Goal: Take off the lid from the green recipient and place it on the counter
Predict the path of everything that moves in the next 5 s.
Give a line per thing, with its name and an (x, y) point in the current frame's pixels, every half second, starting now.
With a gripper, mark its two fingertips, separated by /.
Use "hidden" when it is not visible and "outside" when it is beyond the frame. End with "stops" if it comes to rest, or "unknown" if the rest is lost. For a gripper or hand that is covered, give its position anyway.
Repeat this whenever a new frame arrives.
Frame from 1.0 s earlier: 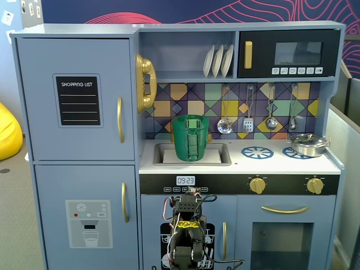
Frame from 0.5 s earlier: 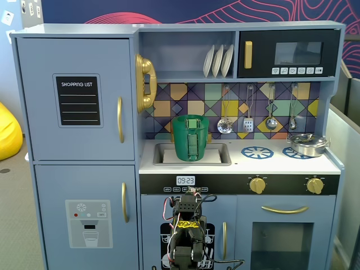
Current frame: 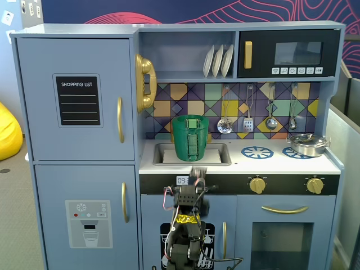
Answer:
green plastic lid: (191, 122) (191, 122) (191, 122) (191, 122) (191, 122) (191, 122) (191, 122) (190, 119) (207, 120) (249, 135) (260, 152)
black robot gripper: (192, 190)/(196, 190) (187, 143)/(197, 143) (179, 135)/(199, 135) (178, 126)/(200, 127) (177, 120)/(200, 123) (175, 121)/(199, 123) (185, 123)/(197, 123) (186, 120)/(196, 120) (202, 121)/(212, 122) (240, 134)/(249, 135) (251, 149)/(260, 151)

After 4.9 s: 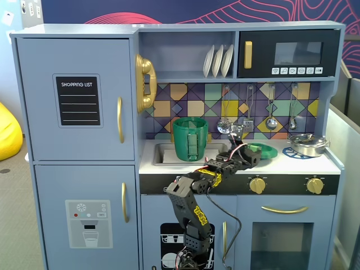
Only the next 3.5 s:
black robot gripper: (250, 148)/(259, 150) (251, 152)/(261, 154) (242, 152)/(256, 156) (214, 153)/(228, 158) (188, 178)/(197, 179) (189, 198)/(194, 198) (189, 206)/(193, 206) (190, 205)/(193, 205)

